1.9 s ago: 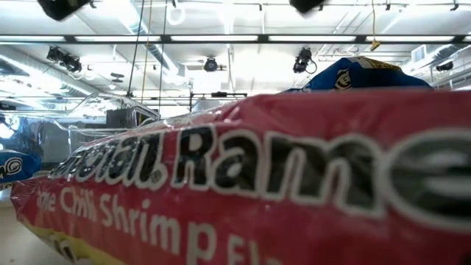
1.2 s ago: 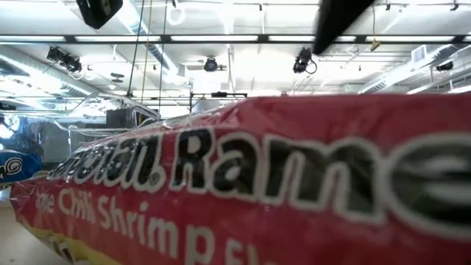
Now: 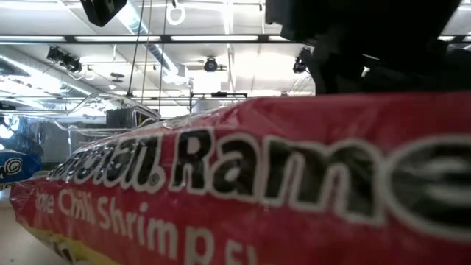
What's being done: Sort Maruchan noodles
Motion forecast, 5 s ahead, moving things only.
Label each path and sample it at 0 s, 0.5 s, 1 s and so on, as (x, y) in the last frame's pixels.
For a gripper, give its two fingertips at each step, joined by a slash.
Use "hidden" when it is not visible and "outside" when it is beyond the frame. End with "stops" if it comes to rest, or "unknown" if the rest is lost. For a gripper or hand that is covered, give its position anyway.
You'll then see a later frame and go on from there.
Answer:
blue and yellow soy sauce ramen packet: hidden (269, 50) (280, 11) (244, 16) (232, 6) hidden hidden hidden hidden hidden hidden
robot's right gripper: (320, 156)/(315, 151) (275, 7)/(275, 7) outside outside outside outside outside outside outside outside outside

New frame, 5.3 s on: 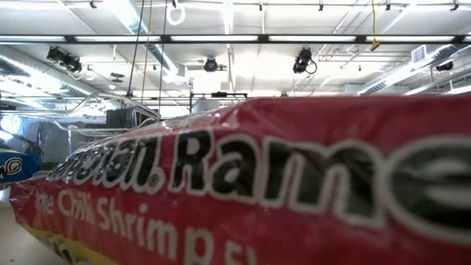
robot's left gripper: outside outside outside outside outside outside (158, 4)/outside (158, 10)/(169, 2) (155, 17)/(165, 7) (151, 21)/(161, 11) (152, 20)/(161, 11)
robot's right gripper: outside outside outside (259, 34)/(267, 41) (268, 114)/(275, 116) (286, 142)/(293, 142) (284, 121)/(295, 121) (230, 121)/(242, 127) (229, 142)/(243, 147) (236, 130)/(236, 130) (228, 115)/(228, 115)

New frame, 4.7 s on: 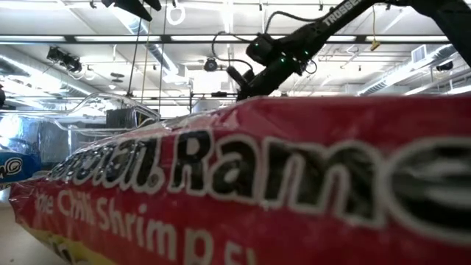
robot's left gripper: (151, 21)/(161, 11) (153, 19)/(163, 10) (155, 16)/(166, 6) (156, 16)/(166, 6) (156, 16)/(166, 6) (146, 13)/(157, 1) (140, 5)/outside outside outside outside outside
robot's right gripper: (226, 118)/(227, 118) (232, 118)/(233, 118) (224, 112)/(224, 112) (225, 129)/(225, 129) (223, 127)/(227, 135) (226, 127)/(231, 137) (226, 106)/(231, 115) (159, 7)/(169, 23) outside/(29, 6) outside outside

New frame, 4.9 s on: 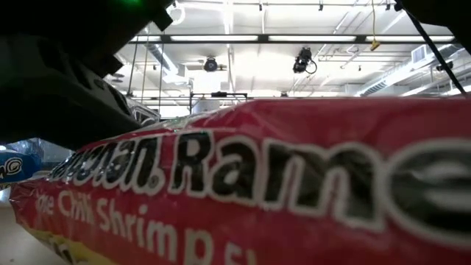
blue and yellow soy sauce ramen packet: (10, 169) hidden (10, 169) (13, 169) (20, 165) (29, 158) (114, 139) (218, 117) (322, 96) hidden hidden
robot's right gripper: outside outside outside outside outside outside outside outside (316, 69)/(316, 69) (333, 140)/(333, 140) (348, 107)/(342, 111)

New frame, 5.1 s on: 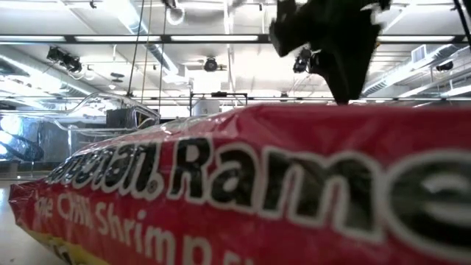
robot's right gripper: (356, 99)/(345, 109) (367, 169)/(366, 167) (351, 130)/(336, 129) (374, 172)/(355, 158) (367, 185)/(359, 176) (313, 102)/(314, 103) (251, 93)/(252, 94) (260, 133)/(261, 134) (254, 106)/(261, 109) (218, 113)/(226, 117) (229, 138)/(237, 140)

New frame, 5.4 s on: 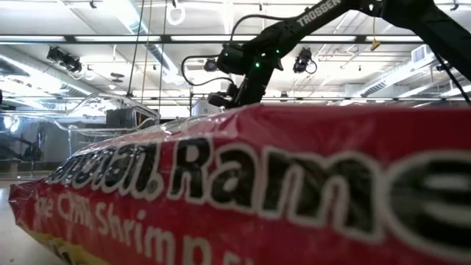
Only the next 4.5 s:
robot's right gripper: (227, 140)/(235, 143) (220, 145)/(221, 146) (215, 127)/(216, 127) (231, 140)/(237, 143) (210, 111)/(216, 115) (231, 139)/(237, 141) (229, 126)/(236, 128) (258, 143)/(263, 143) (234, 123)/(238, 124) (256, 139)/(260, 137)

